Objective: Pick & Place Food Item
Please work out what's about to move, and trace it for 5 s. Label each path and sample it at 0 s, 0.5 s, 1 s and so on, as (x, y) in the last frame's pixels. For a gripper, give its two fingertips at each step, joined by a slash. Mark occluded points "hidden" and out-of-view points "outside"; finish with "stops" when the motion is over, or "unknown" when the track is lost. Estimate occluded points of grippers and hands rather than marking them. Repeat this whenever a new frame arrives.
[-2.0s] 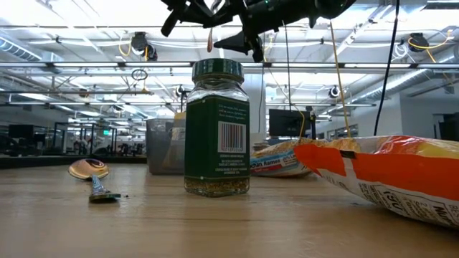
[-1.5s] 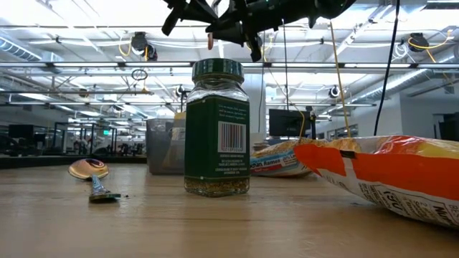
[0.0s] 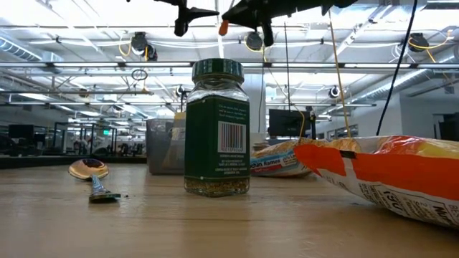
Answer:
orange-handled spoon: (229, 13) (233, 12) (244, 24) (258, 40) (271, 55) hidden hidden hidden (196, 24) stops
robot's left gripper: (219, 13)/outside (219, 16)/outside outside outside outside (167, 9)/outside (163, 20)/outside (186, 42)/(188, 22) (202, 32)/(203, 13) (206, 26)/(207, 21) (205, 26)/(205, 22)
robot's right gripper: (222, 20)/(222, 20) (227, 20)/(227, 20) (237, 23)/(238, 23) (264, 30)/(264, 30) (262, 57)/(262, 57) (223, 81)/(223, 81) (216, 92)/(216, 92) (192, 48)/(192, 48) (187, 30)/(187, 30) stops

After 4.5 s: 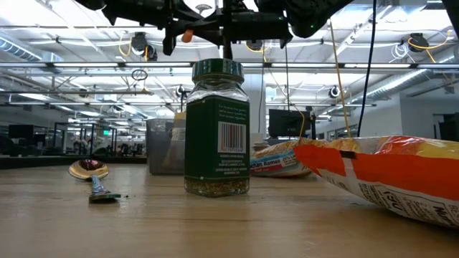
orange-handled spoon: (196, 23) (197, 24) (199, 27) (200, 27) (194, 24) (224, 54) (233, 79) (239, 99) (237, 105) hidden (241, 124)
robot's left gripper: (206, 26)/(207, 21) (205, 26)/(205, 22) (204, 30)/(204, 29) (204, 28)/(204, 27) (197, 26)/(197, 26) (223, 60)/(223, 59) (237, 92)/(237, 92) (238, 109)/(239, 109) (234, 114)/(234, 114) (232, 120)/(233, 120) (239, 131)/(239, 131)
robot's right gripper: (187, 28)/(187, 28) (189, 31)/(189, 31) (191, 33)/(191, 33) (190, 26)/(191, 35) (217, 43)/(222, 59) (250, 34)/(257, 45) (289, 47)/(294, 60) (294, 50)/(299, 63) (294, 51)/(299, 64) (294, 53)/(300, 65) (295, 56)/(301, 68)

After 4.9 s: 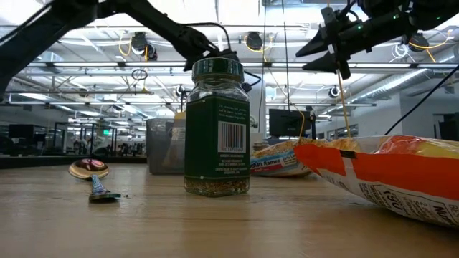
robot's left gripper: (236, 131)/(236, 131) (231, 134)/(231, 134) (230, 134)/(231, 134) (231, 137)/(232, 137) (230, 144)/(230, 144) (230, 146)/(232, 145) (232, 144)/(235, 143) (253, 88)/(256, 85) (232, 16)/(233, 13) outside outside

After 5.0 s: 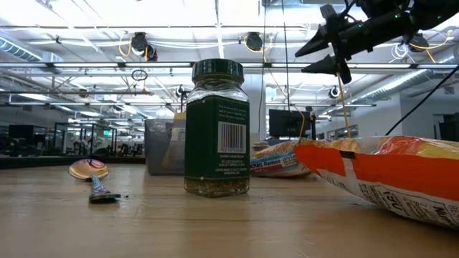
iridescent metal spoon: (95, 180) (95, 180) (95, 180) (95, 180) (95, 180) (95, 180) (95, 180) (95, 178) (114, 115) (133, 52) (172, 28)
robot's left gripper: outside (120, 7)/(120, 1) (84, 70)/(85, 63) (81, 140)/(86, 132) (70, 163)/(80, 143) (78, 176)/(86, 158) (81, 172)/(85, 164) (93, 162)/(94, 160) (91, 127)/(91, 126) (118, 35)/(118, 35) (170, 13)/(170, 13)
robot's right gripper: (294, 56)/(300, 70) (270, 50)/(276, 68) (243, 41)/(247, 64) (242, 41)/(246, 64) (242, 42)/(247, 65) (242, 43)/(247, 65) (242, 44)/(247, 66) (242, 44)/(247, 66) (242, 44)/(247, 66) (233, 22)/(236, 47) (223, 1)/(225, 26)

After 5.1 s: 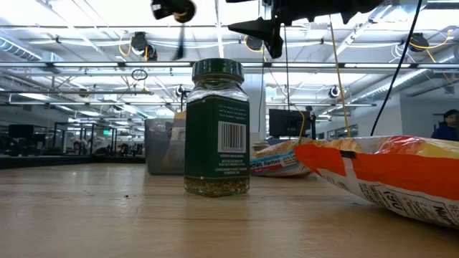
iridescent metal spoon: (182, 28) (222, 23) (206, 34) (218, 31) (226, 30) (228, 30) (231, 26) (239, 13) (238, 1) (234, 0) (233, 0)
robot's left gripper: (180, 12)/(180, 12) (215, 6)/(215, 5) (204, 18)/(204, 17) (216, 14)/(216, 14) (219, 12)/(219, 12) (221, 12)/(222, 11) (223, 15)/(224, 5) outside outside outside outside
robot's right gripper: (223, 3)/(225, 28) (225, 17)/(228, 38) (226, 11)/(227, 33) (225, 6)/(226, 27) (225, 10)/(226, 23) (226, 20)/(226, 20) (226, 20)/(226, 20) (240, 6)/(240, 6) outside outside outside

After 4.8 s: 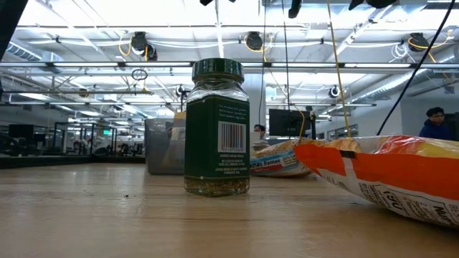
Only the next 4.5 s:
iridescent metal spoon: (233, 0) (233, 0) (234, 0) (234, 0) (235, 0) (236, 1) (235, 13) (234, 34) (242, 93) (239, 113)
robot's left gripper: outside outside outside outside outside outside outside (230, 40)/(230, 39) (236, 96)/(237, 96) (235, 118)/(236, 117)
robot's right gripper: outside outside outside outside outside outside outside/(272, 7) (281, 12)/(284, 33) (285, 23)/(288, 44) (285, 26)/(288, 46)

